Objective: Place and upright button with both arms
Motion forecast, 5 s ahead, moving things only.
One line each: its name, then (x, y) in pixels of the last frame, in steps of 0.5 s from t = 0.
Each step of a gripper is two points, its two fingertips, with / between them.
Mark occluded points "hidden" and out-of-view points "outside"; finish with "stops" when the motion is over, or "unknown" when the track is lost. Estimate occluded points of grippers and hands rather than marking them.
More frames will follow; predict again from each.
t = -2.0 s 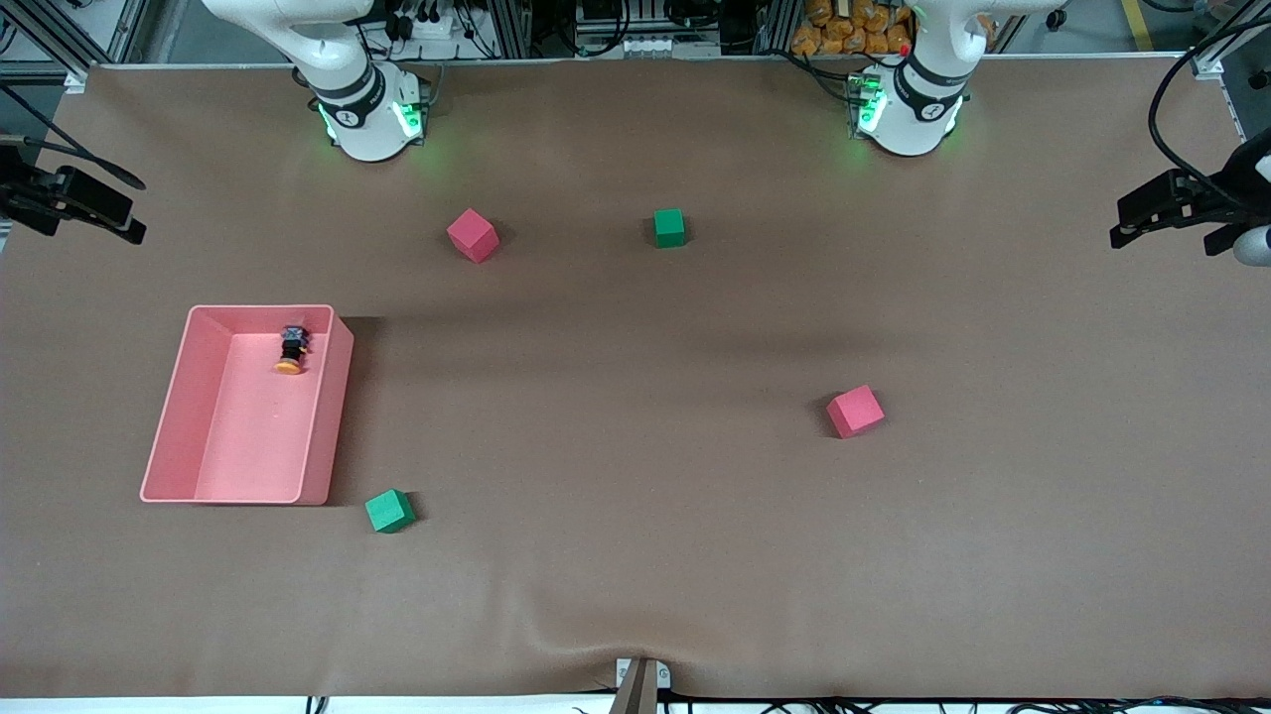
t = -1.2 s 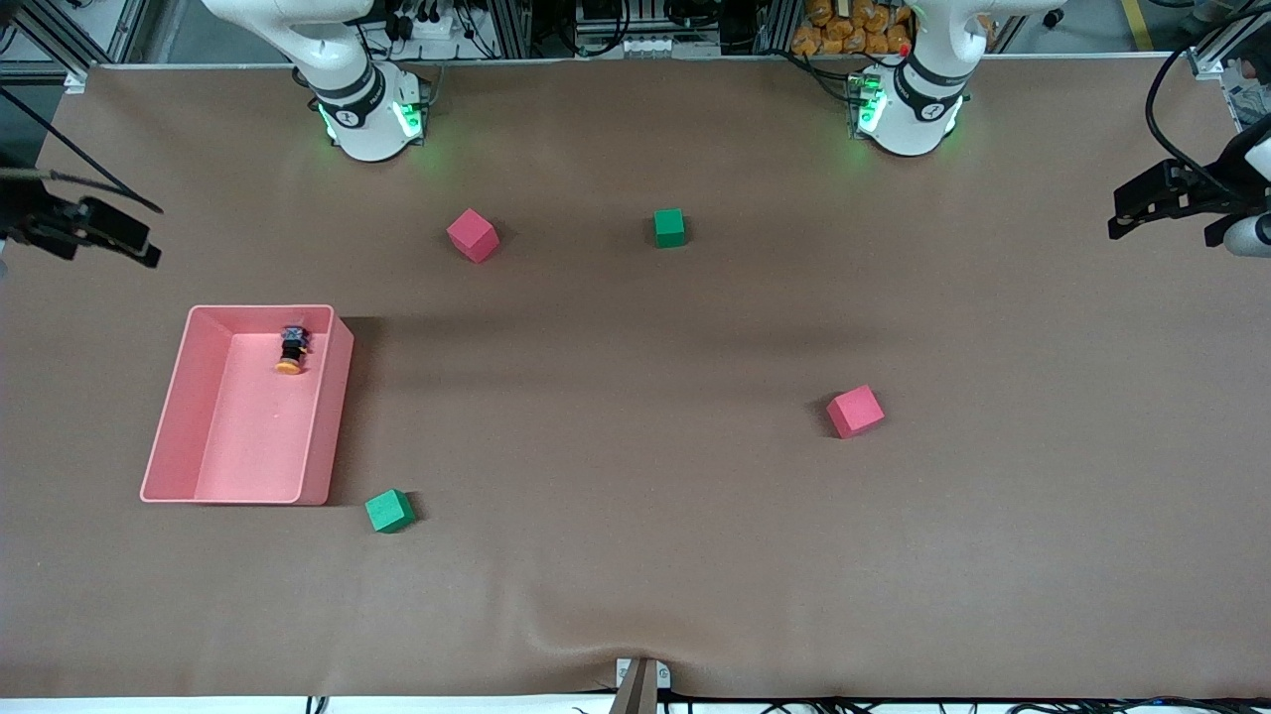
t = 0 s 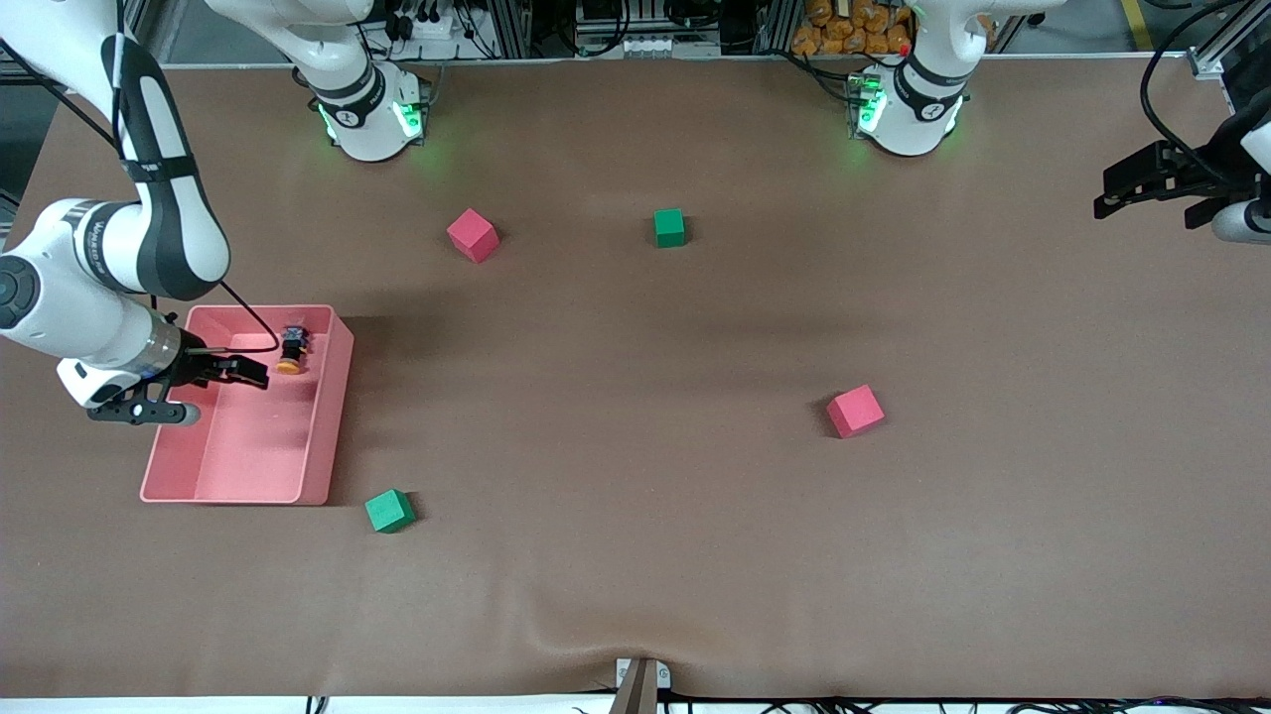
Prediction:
robot's left gripper: (1100, 212)/(1185, 219) (1101, 215)/(1185, 220) (1095, 224)/(1179, 229) (1091, 228)/(1175, 234) (1094, 233)/(1177, 238) (1089, 233)/(1172, 240) (1085, 238)/(1169, 244) stops
robot's right gripper: (207, 383)/(263, 384) (202, 396)/(259, 392) (217, 401)/(269, 397) (232, 383)/(283, 380) (233, 355)/(283, 352) (247, 342)/(295, 339) (256, 338)/(303, 336) (250, 345)/(297, 345) (252, 346)/(298, 346) (262, 360)/(310, 355) (257, 364)/(305, 357)

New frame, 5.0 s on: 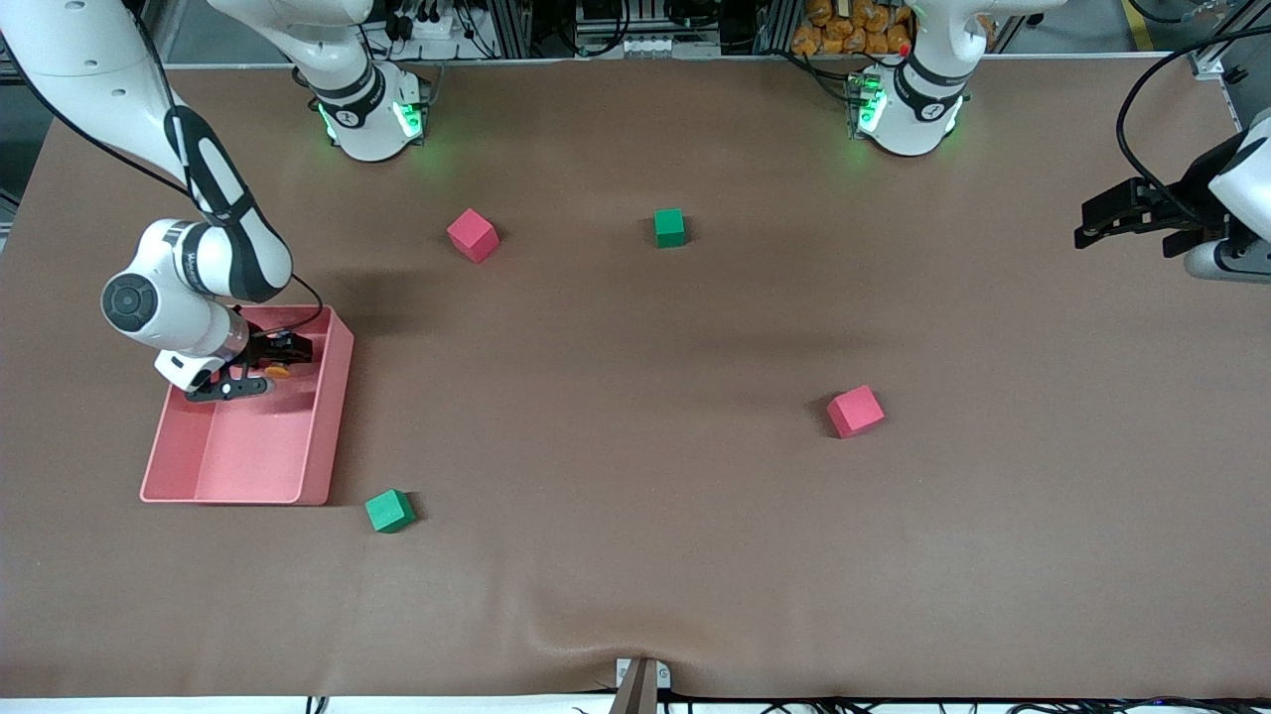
black button with orange cap: (282, 353) (282, 353) (282, 353) (280, 347) (275, 344) (253, 378) (373, 393) (504, 391) (607, 384) (656, 395) (664, 397)
robot's left gripper: (1080, 242)/(1162, 248) (1079, 242)/(1161, 248) (1078, 242)/(1161, 248) (1077, 244)/(1159, 250) (1076, 244)/(1158, 251) (1074, 247)/(1156, 254) (1072, 251)/(1153, 258) (1057, 267)/(1135, 273) (993, 294)/(1064, 302) (911, 305)/(978, 313) (863, 323)/(925, 327)
robot's right gripper: (257, 363)/(306, 357) (260, 360)/(309, 352) (261, 355)/(308, 348) (268, 334)/(307, 329) (279, 321)/(298, 318) (238, 363)/(261, 358) (316, 410)/(340, 397) (488, 371)/(511, 360) (625, 371)/(648, 364) (650, 381)/(675, 376) (606, 379)/(660, 371)

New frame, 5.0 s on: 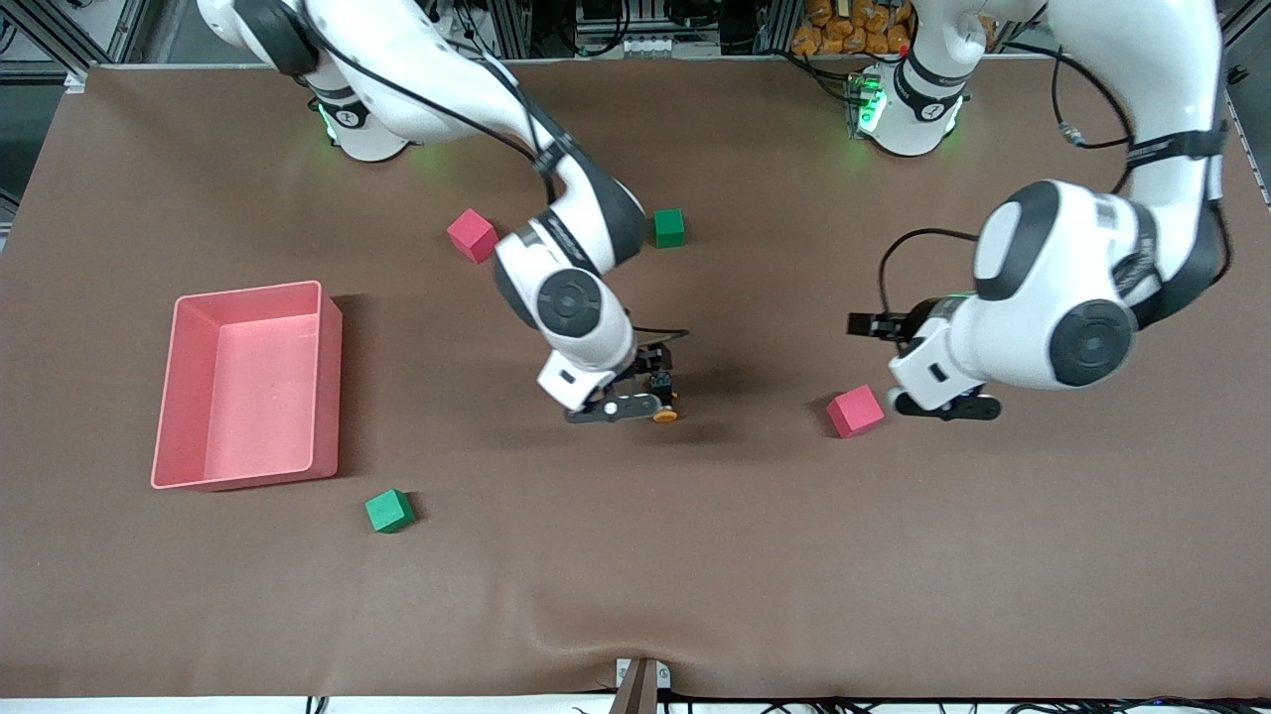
robot's left gripper: (855, 326)/(917, 330) (741, 369)/(801, 364) (678, 393)/(727, 385) (652, 401)/(695, 394) (644, 397)/(682, 391) (641, 391)/(677, 387) (647, 390)/(669, 387) (643, 395)/(664, 392) (647, 410)/(671, 405) (621, 401)/(644, 392) (601, 386)/(623, 375)
robot's right gripper: (598, 377)/(653, 369) (420, 410)/(480, 394) (226, 354)/(303, 338) (68, 260)/(154, 253) (54, 215)/(135, 217) (56, 223)/(137, 222) (53, 228)/(135, 225) (49, 216)/(129, 216) (32, 247)/(113, 249) (42, 264)/(122, 265) (43, 263)/(123, 264)

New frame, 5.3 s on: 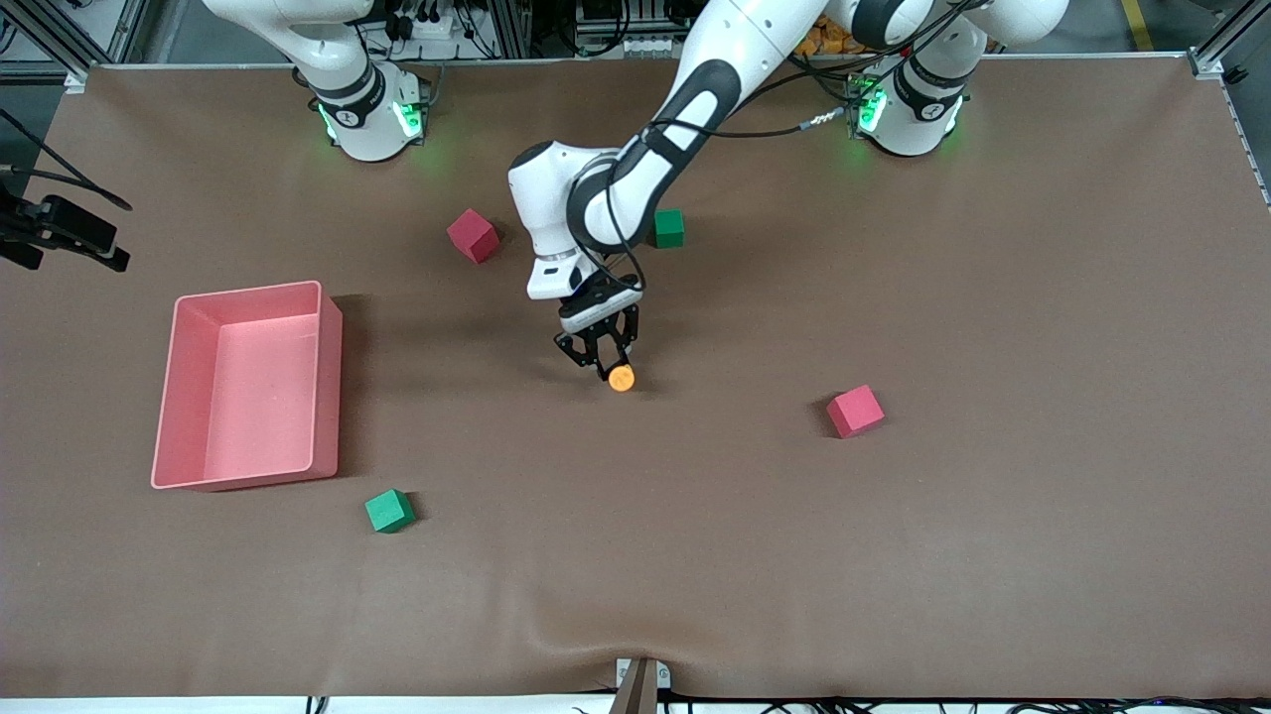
robot's left gripper: (604, 378)/(624, 367) (599, 369)/(619, 359) (600, 378)/(621, 370) (602, 382)/(622, 376) (575, 365)/(622, 350) (550, 307)/(597, 282) (613, 277)/(664, 237) (752, 286)/(813, 242) (992, 295)/(1066, 267) (1117, 266)/(1196, 261) (1089, 252)/(1176, 252)
robot's right gripper: (44, 262)/(124, 264) (45, 258)/(124, 260) (45, 257)/(124, 259) (45, 257)/(125, 258) (46, 256)/(125, 258) (47, 255)/(126, 256) (48, 254)/(127, 255) (46, 253)/(125, 255) (18, 266)/(102, 270) stops

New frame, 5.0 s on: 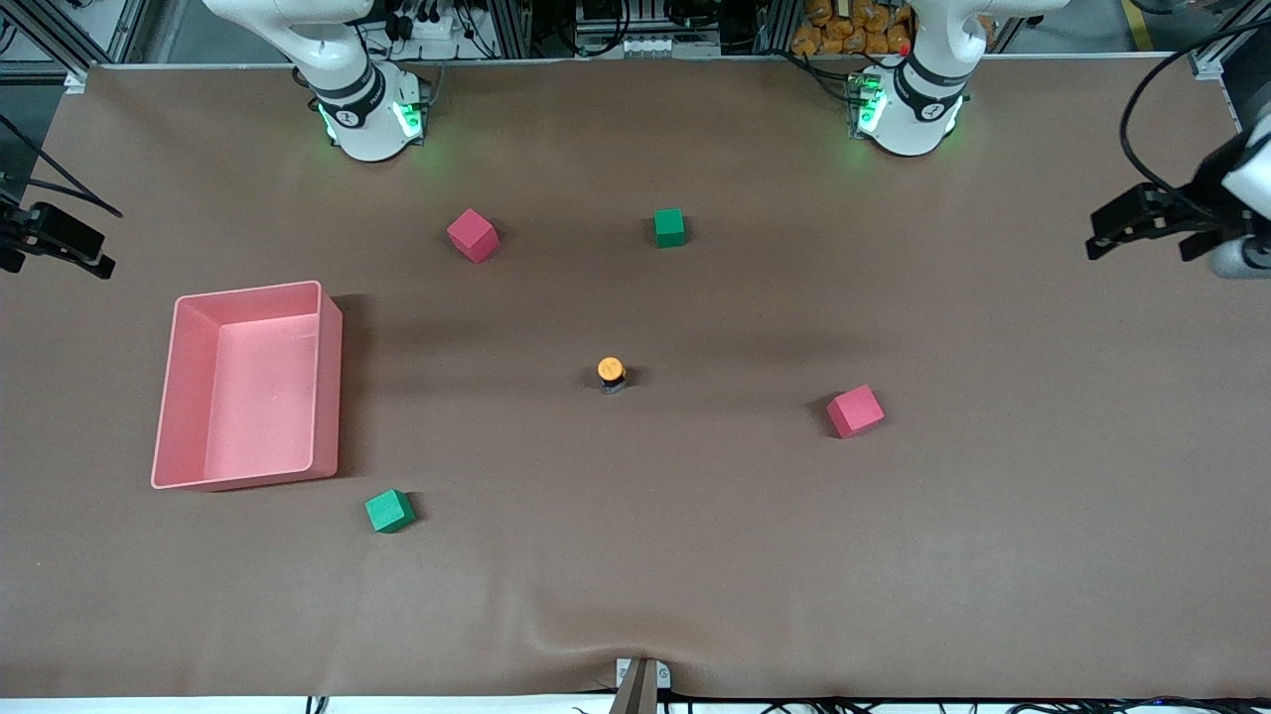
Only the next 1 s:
robot's left gripper: (1094, 253)/(1181, 253) (1058, 225)/(1142, 228) (1068, 184)/(1156, 188)

